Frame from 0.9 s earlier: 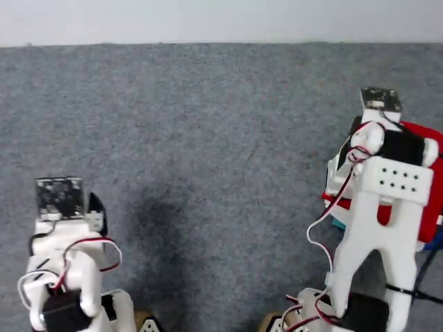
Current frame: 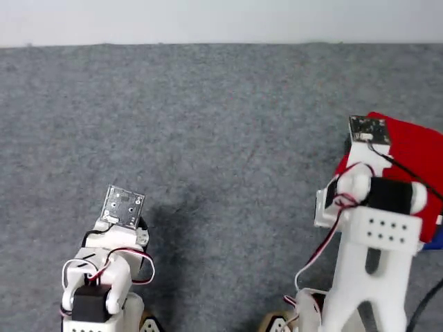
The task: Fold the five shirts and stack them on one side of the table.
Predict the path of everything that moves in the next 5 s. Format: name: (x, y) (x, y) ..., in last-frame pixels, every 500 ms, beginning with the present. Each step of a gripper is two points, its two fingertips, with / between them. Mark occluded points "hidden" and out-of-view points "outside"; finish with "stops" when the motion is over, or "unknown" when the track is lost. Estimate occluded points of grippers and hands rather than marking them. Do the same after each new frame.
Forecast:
right gripper: (342, 181)/(354, 180) (336, 210)/(347, 209) (328, 227)/(340, 228) (318, 233)/(330, 233) (314, 239)/(323, 238) (317, 240)/(326, 239) (325, 242)/(334, 242) (304, 239)/(313, 237) stops

